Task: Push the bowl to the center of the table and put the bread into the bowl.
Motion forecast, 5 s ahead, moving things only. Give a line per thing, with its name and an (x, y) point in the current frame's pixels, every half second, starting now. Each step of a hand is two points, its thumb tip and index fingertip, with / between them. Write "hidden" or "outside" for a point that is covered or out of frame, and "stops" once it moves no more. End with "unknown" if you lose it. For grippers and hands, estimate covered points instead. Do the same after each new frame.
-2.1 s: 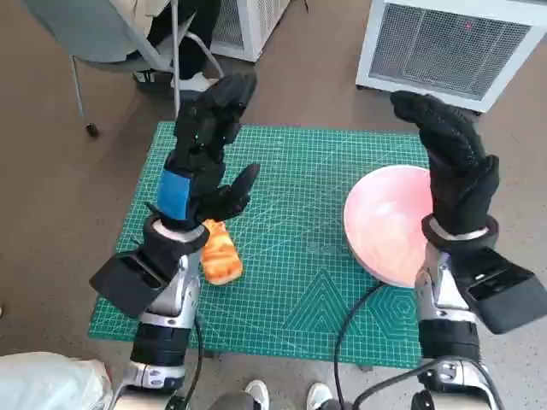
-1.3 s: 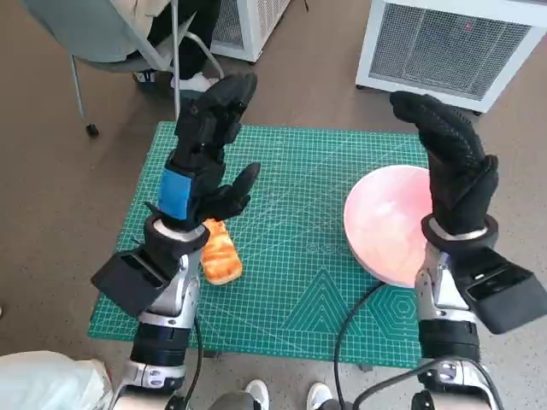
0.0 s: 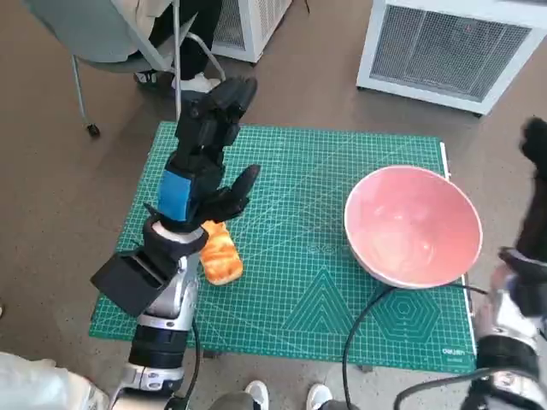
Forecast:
pink bowl: (412, 226) (412, 226) (409, 225) (396, 219) (380, 212) (353, 207) (330, 205) (322, 203) stops
left robot hand: (257, 167)/(254, 80) (256, 166)/(252, 81) (254, 166)/(249, 83) (245, 169)/(240, 87) (237, 171)/(230, 90) (229, 171)/(220, 87) (223, 171)/(212, 89) (218, 176)/(209, 99) (203, 208)/(218, 144) (188, 241)/(226, 188) (188, 255)/(236, 209)
right robot hand: (545, 181)/(530, 122) (545, 194)/(516, 157) (539, 202)/(498, 184) (510, 190)/(469, 177) (482, 177)/(442, 168) (457, 160)/(417, 153) (428, 148)/(390, 143) (423, 137)/(383, 131) (463, 132)/(399, 107) (503, 127)/(415, 83) (512, 137)/(416, 87)

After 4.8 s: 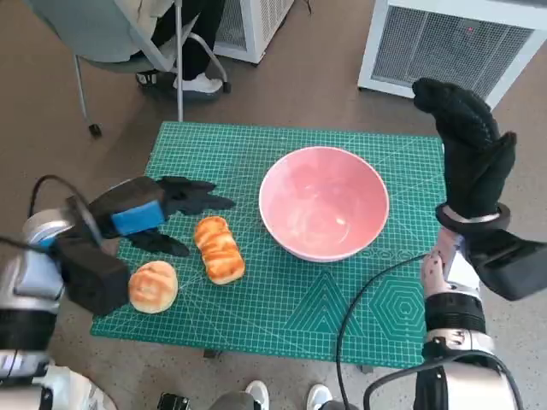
long ridged bread roll: (217, 250) (217, 250) (218, 249) (220, 245) (221, 246) (215, 213) (243, 169) (281, 151) (304, 165) (307, 179) (309, 193)
left robot hand: (188, 253)/(233, 204) (189, 259)/(240, 217) (191, 262)/(244, 227) (196, 262)/(247, 230) (203, 259)/(247, 239) (198, 228)/(241, 203) (224, 186)/(272, 153) (262, 169)/(311, 136) (281, 177)/(328, 140) (264, 176)/(316, 121) (247, 176)/(304, 101)
right robot hand: (512, 134)/(416, 85) (511, 141)/(416, 91) (510, 145)/(415, 96) (509, 147)/(414, 98) (511, 150)/(416, 100) (512, 154)/(418, 103) (510, 154)/(418, 105) (511, 153)/(418, 105) (513, 154)/(420, 104) (516, 155)/(422, 104) (519, 157)/(424, 105)

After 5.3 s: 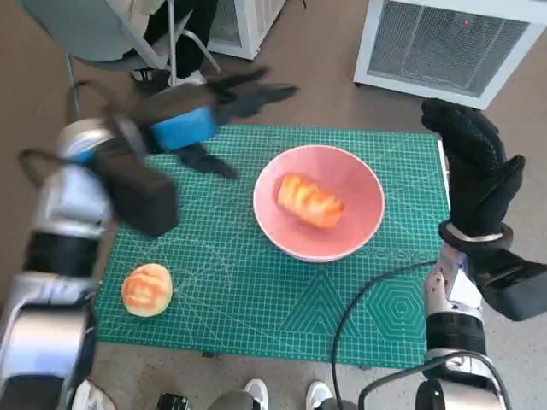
round bread bun: (151, 287) (151, 287) (151, 287) (151, 287) (151, 287) (149, 292) (146, 298) (144, 302) stops
left robot hand: (237, 176)/(297, 90) (197, 220)/(248, 134) (157, 263)/(200, 179) (126, 300)/(163, 217) (135, 310)/(169, 231) (140, 301)/(172, 242) (145, 291)/(175, 253) (147, 282)/(176, 258) (140, 276)/(173, 242) (132, 270)/(169, 226) (113, 306)/(156, 233)
right robot hand: (521, 158)/(426, 105) (513, 156)/(419, 107) (506, 155)/(412, 108) (500, 153)/(405, 110) (498, 152)/(403, 112) (499, 152)/(403, 111) (501, 152)/(404, 110) (502, 153)/(405, 109) (503, 155)/(406, 110) (504, 158)/(407, 111) (506, 159)/(411, 111)

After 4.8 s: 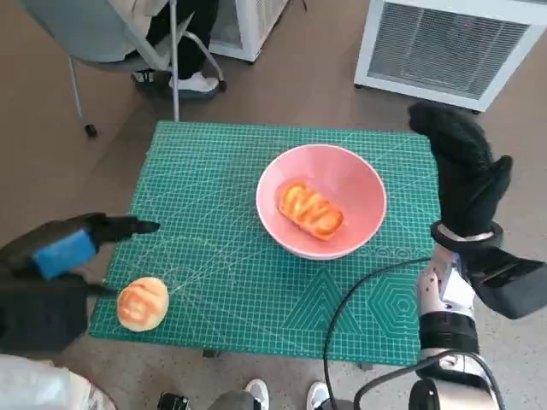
round bread bun: (144, 302) (144, 302) (144, 302) (144, 302) (149, 293) (153, 284) (189, 228) (226, 173) (272, 134) (297, 158) (315, 184)
left robot hand: (116, 293)/(158, 226) (109, 326)/(154, 242) (124, 335)/(164, 253) (137, 336)/(174, 263) (147, 322)/(180, 264) (158, 307)/(186, 266) (192, 253)/(224, 213) (227, 198)/(262, 161) (270, 159)/(309, 127) (294, 180)/(333, 147) (296, 190)/(347, 143)
right robot hand: (509, 158)/(412, 109) (503, 160)/(410, 114) (497, 155)/(405, 114) (498, 155)/(404, 113) (500, 154)/(406, 113) (502, 154)/(407, 113) (501, 152)/(406, 111) (501, 150)/(405, 110) (507, 147)/(409, 103) (513, 151)/(414, 105) (524, 157)/(426, 106)

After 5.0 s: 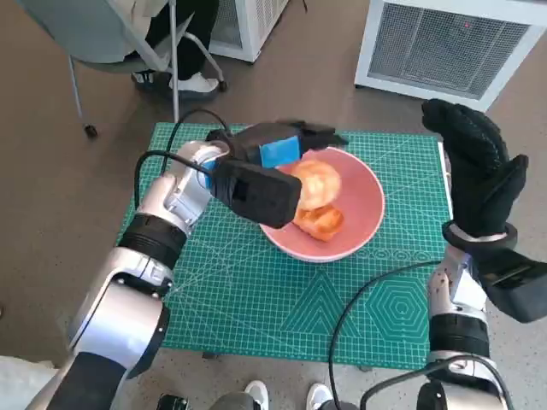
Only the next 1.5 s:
round bread bun: (315, 184) (331, 191) stops
left robot hand: (296, 190)/(347, 143) (315, 183)/(353, 100) (308, 136)/(303, 32) (291, 125)/(278, 31)
right robot hand: (524, 157)/(426, 106) (530, 153)/(429, 100) (540, 141)/(432, 82) (541, 127)/(422, 63)

